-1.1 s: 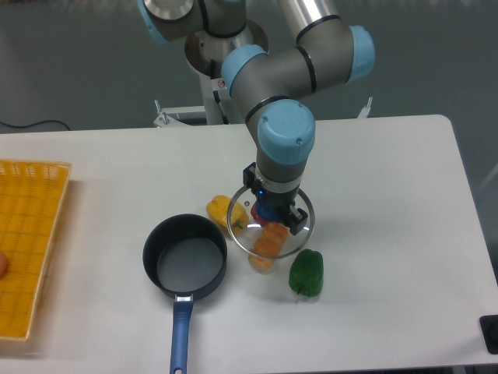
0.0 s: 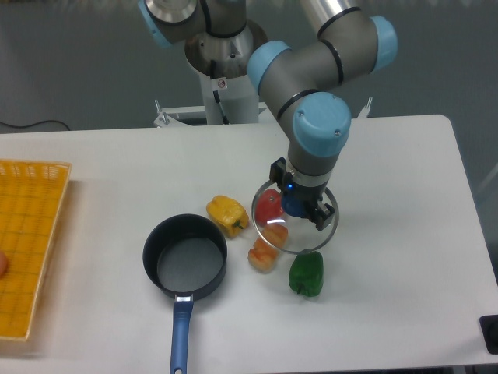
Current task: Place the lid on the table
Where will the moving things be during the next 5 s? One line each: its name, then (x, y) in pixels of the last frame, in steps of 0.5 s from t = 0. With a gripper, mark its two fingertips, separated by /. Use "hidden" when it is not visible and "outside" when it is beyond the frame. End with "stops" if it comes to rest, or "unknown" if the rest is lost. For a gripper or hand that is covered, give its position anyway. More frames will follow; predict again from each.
glass lid with blue knob: (295, 216) (323, 213) (349, 210) (363, 214) (373, 221) (378, 230) (377, 232) stops
gripper: (305, 217)/(288, 199) (332, 218)/(315, 200) (359, 211)/(344, 193) (373, 217)/(359, 199) (384, 225)/(370, 208) (387, 235)/(373, 218) (386, 236)/(373, 219) (385, 236)/(372, 219) stops

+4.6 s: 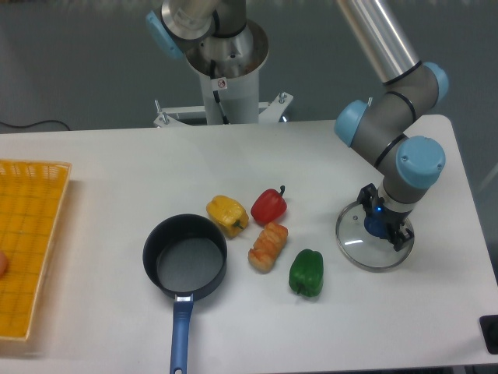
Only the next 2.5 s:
gripper: (383, 238)/(369, 221) (383, 239)/(368, 220) (391, 243)/(366, 212) (395, 235)/(369, 203) (395, 214)/(368, 182) (390, 207)/(362, 174)

